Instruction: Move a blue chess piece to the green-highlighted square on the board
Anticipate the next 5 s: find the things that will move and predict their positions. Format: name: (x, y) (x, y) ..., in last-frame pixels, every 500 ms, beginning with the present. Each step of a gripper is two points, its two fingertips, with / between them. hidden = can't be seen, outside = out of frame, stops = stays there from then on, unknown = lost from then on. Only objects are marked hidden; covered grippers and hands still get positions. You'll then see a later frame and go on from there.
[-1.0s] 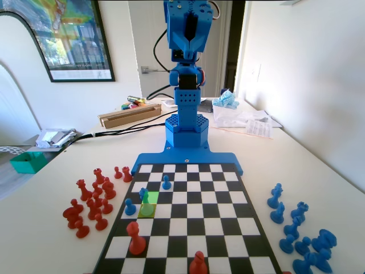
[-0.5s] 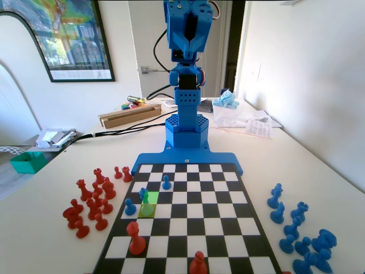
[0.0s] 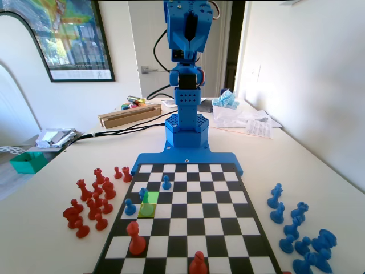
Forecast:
tall blue chess piece: (145, 202) (145, 202) (145, 202) (145, 202) (145, 202) (145, 202) (145, 202) (145, 202) (146, 200) (147, 196) (149, 192)
gripper: (184, 71)/(184, 71) (184, 68)/(184, 68) (158, 103)/(158, 103) (132, 153)/(132, 153) (121, 198)/(129, 205) (137, 207)/(147, 215) (139, 207)/(149, 214) (141, 215)/(152, 222) (141, 217)/(145, 220) (142, 214)/(144, 216) (143, 206)/(145, 207)

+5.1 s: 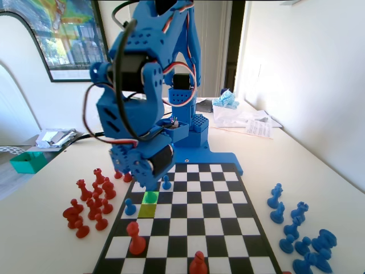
gripper: (145, 204)/(148, 205) (150, 199)/(152, 200) (148, 199)/(150, 201) (146, 202)/(149, 203) (146, 201)/(156, 207) (138, 164)/(153, 168) (172, 72)/(177, 72) (181, 82)/(184, 82) (183, 80)/(183, 80) (182, 67)/(183, 67) (182, 67)/(184, 67)

